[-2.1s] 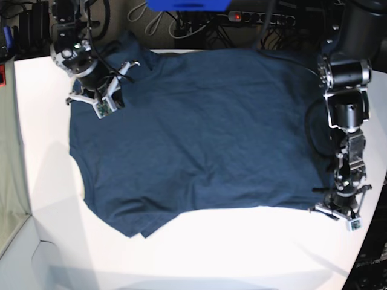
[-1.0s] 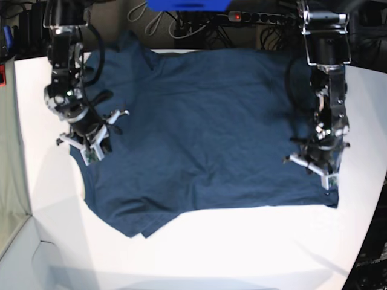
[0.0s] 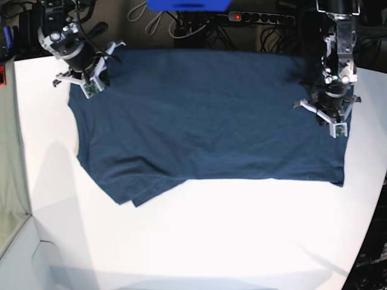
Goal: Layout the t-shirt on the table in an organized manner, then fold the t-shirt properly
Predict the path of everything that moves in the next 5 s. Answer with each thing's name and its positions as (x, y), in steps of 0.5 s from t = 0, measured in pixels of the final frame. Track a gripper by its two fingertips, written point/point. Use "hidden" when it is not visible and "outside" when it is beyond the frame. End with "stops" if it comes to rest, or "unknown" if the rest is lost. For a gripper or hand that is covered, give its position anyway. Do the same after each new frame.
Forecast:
dark blue t-shirt: (203, 112) (203, 112) (206, 107) (208, 101) (210, 95) (210, 95) (210, 95) (210, 95) (209, 97) (203, 103) (197, 109)
robot's left gripper: (318, 122)/(318, 122) (320, 120)/(320, 120) (321, 118)/(321, 118) (330, 104)/(330, 104) (327, 103)/(327, 103) stops
robot's right gripper: (107, 88)/(107, 88) (98, 158)/(97, 158) (103, 140)/(102, 141) (101, 116)/(100, 116) (105, 171)/(104, 171) (154, 172)/(140, 183) (151, 171)/(138, 182) (148, 171)/(141, 175) (143, 182)/(142, 183) (134, 227)/(133, 228) (133, 233)/(132, 234)

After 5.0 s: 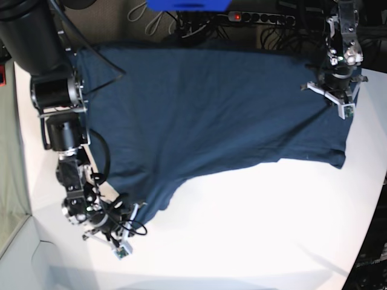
robot's left gripper: (327, 104)/(327, 104) (328, 122)/(328, 122) (375, 142)/(360, 150) (369, 163)/(353, 174) (352, 160)/(335, 170) (337, 163)/(336, 164) (338, 178)/(337, 179) (271, 159)/(269, 159) (269, 154)/(267, 153) (355, 190)/(354, 190) (356, 156)/(342, 160)
robot's right gripper: (133, 233)/(132, 234) (142, 215)/(128, 223) (149, 151)/(135, 160) (142, 128)/(128, 136) (143, 126)/(128, 134) stops

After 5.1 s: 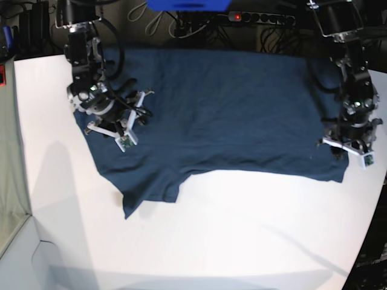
dark blue t-shirt: (204, 111) (205, 109) (206, 113) (203, 124) (198, 131) (197, 132) (194, 136) (189, 146) (188, 153) (194, 153) (196, 153)
robot's left gripper: (350, 153)/(335, 158) (340, 125)/(326, 129) (342, 132)/(328, 137) (332, 163)/(319, 169) (325, 200)/(311, 205) (336, 138)/(322, 145) (331, 142)/(318, 148) (316, 178)/(303, 184) (345, 173)/(331, 180) (335, 117)/(321, 124) (344, 115)/(331, 122)
robot's right gripper: (144, 124)/(130, 132) (145, 122)/(131, 130) (146, 131)/(132, 138) (131, 168)/(118, 174) (118, 213)/(103, 219) (130, 147)/(115, 155) (137, 149)/(124, 156) (132, 177)/(118, 183) (130, 171)/(115, 180) (122, 137)/(107, 143) (122, 126)/(107, 133)

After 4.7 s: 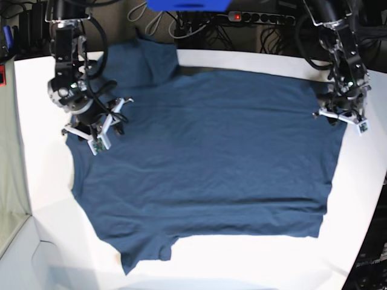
dark blue t-shirt: (196, 153) (196, 153) (196, 153) (196, 153) (196, 153) (197, 152) (197, 152) (198, 152) (198, 152) (195, 166) (195, 179)
robot's left gripper: (343, 115)/(330, 122) (341, 118)/(328, 124) (358, 119)/(343, 127) (357, 96)/(337, 103) (360, 90)/(342, 97) (352, 93)/(343, 97) (352, 93)/(343, 97) (348, 95)/(347, 96) (353, 109)/(352, 109) (360, 144)/(360, 144) (351, 158)/(350, 158)
robot's right gripper: (122, 134)/(107, 141) (122, 125)/(107, 132) (124, 102)/(109, 110) (107, 98)/(91, 104) (101, 89)/(86, 94) (106, 71)/(90, 76) (110, 66)/(95, 71) (107, 77)/(101, 79) (98, 91)/(97, 92) (92, 121)/(90, 121) (90, 149)/(89, 150)

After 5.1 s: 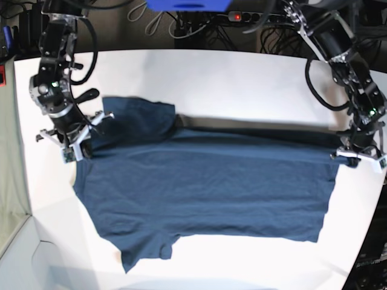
robot's left gripper: (352, 164)/(352, 165) (348, 169)/(347, 169) (348, 170)/(346, 171) (355, 163)/(339, 174) (366, 141)/(349, 153) (351, 144)/(334, 154) (354, 141)/(337, 151) (344, 146)/(326, 153) (345, 143)/(329, 148) (348, 142)/(330, 149) (346, 142)/(333, 146)
robot's right gripper: (89, 157)/(88, 157) (92, 170)/(91, 171) (94, 176)/(93, 176) (104, 156)/(87, 160) (82, 144)/(63, 147) (86, 139)/(67, 141) (86, 135)/(68, 138) (86, 135)/(68, 138) (86, 138)/(68, 140) (86, 142)/(67, 144) (86, 142)/(67, 144)

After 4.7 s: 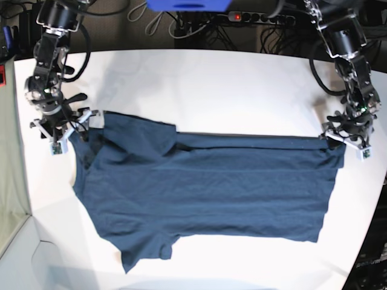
dark blue t-shirt: (195, 185) (197, 185) (198, 185) (198, 185) (198, 185) (196, 178) (195, 180) (195, 179) (199, 161) (207, 138) (207, 126)
robot's left gripper: (349, 142)/(330, 149) (345, 142)/(334, 146) (340, 144)/(339, 145) (340, 144)/(339, 144) (340, 144)/(339, 144) (345, 143)/(344, 143) (361, 163)/(360, 163) (358, 178)/(357, 178) (365, 130)/(365, 131) (363, 101)/(363, 102) (358, 81)/(357, 81)
robot's right gripper: (86, 142)/(67, 144) (86, 142)/(67, 144) (85, 142)/(67, 144) (86, 135)/(68, 137) (80, 136)/(76, 136) (72, 130)/(70, 130) (65, 139)/(63, 140) (57, 152)/(56, 152) (61, 114)/(59, 115) (81, 72)/(79, 73) (73, 69)/(71, 70)

